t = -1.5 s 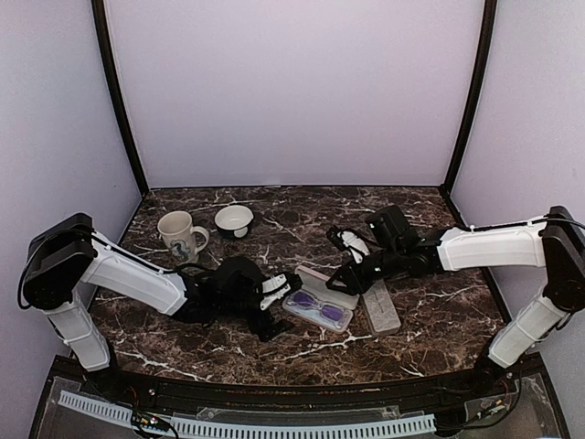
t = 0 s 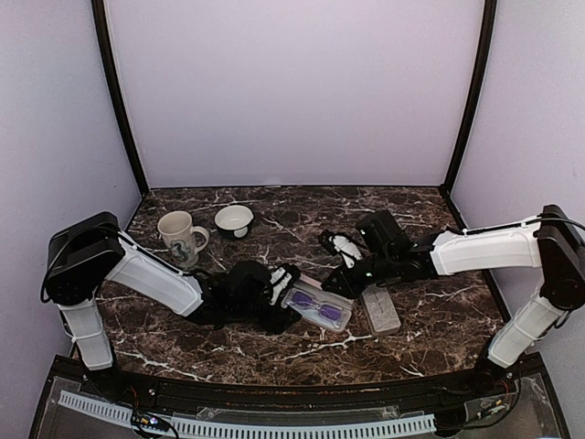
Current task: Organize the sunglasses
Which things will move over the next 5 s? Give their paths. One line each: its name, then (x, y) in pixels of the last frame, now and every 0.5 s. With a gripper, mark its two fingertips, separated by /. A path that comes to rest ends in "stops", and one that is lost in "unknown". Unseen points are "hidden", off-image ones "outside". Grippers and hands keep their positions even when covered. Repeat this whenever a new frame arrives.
pink glasses case: (319, 303) (318, 305) (317, 306) (317, 306) (316, 306) (316, 306) (316, 306) (312, 305) (299, 303) (290, 299) (290, 299)
robot's left gripper: (284, 303)/(300, 318) (283, 304)/(301, 318) (283, 304)/(301, 318) (276, 311)/(295, 327) (262, 303)/(286, 323) (262, 303)/(285, 324) (262, 303)/(285, 324) (259, 300)/(284, 322) (239, 273)/(267, 289) (205, 257)/(239, 267) (158, 231)/(194, 232)
robot's right gripper: (323, 288)/(326, 285) (316, 291)/(320, 289) (313, 303)/(316, 301) (317, 309)/(327, 301) (319, 316)/(344, 292) (327, 330)/(348, 304) (331, 329)/(345, 308) (330, 330)/(344, 308) (312, 323)/(323, 301) (310, 311)/(327, 281) (366, 225)/(400, 214)

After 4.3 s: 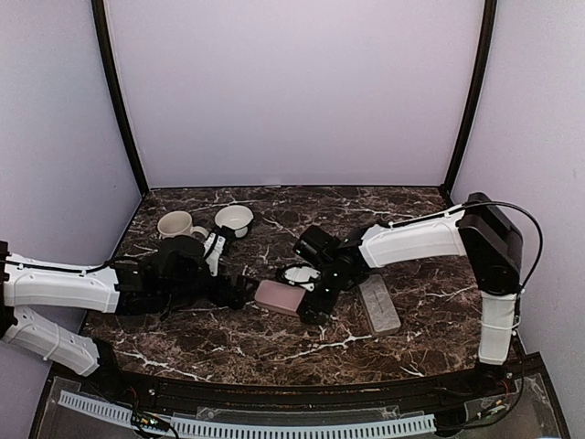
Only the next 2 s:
robot's left gripper: (225, 269)/(257, 283) (174, 241)/(210, 244) (157, 226)/(190, 226) (142, 212)/(176, 212) (144, 214)/(178, 214)
robot's right gripper: (304, 321)/(318, 291) (329, 259)/(356, 237) (397, 208)/(435, 204) (417, 203)/(455, 203) (417, 203)/(455, 203)

